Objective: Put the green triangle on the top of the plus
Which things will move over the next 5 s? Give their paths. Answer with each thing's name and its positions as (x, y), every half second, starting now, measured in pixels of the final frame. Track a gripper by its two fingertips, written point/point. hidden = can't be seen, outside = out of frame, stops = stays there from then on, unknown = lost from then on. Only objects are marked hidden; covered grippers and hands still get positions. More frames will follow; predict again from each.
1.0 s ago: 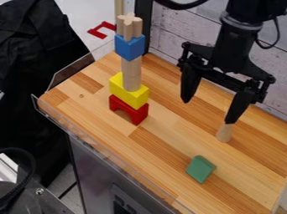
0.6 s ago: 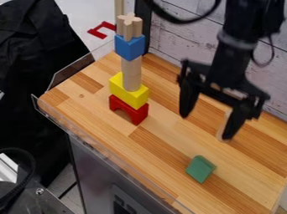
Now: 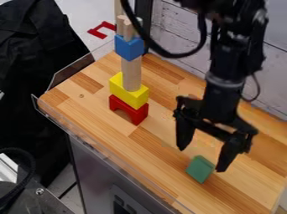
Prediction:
green triangular block: (201, 169) (201, 169) (201, 169) (201, 169) (195, 152) (176, 104) (177, 31) (200, 14) hidden hidden (128, 1)
black robot gripper: (181, 150)/(220, 171) (177, 154)/(215, 174) (178, 158)/(215, 177) (178, 162)/(214, 183) (176, 151)/(205, 165) (160, 105)/(186, 114) (159, 32)/(187, 40) (182, 13)/(210, 24) outside outside outside

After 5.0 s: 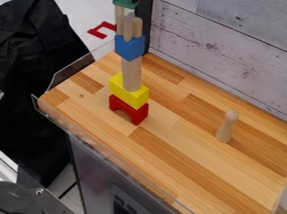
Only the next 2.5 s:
green triangular block: (128, 1) (128, 6) (128, 11) (130, 16) stops

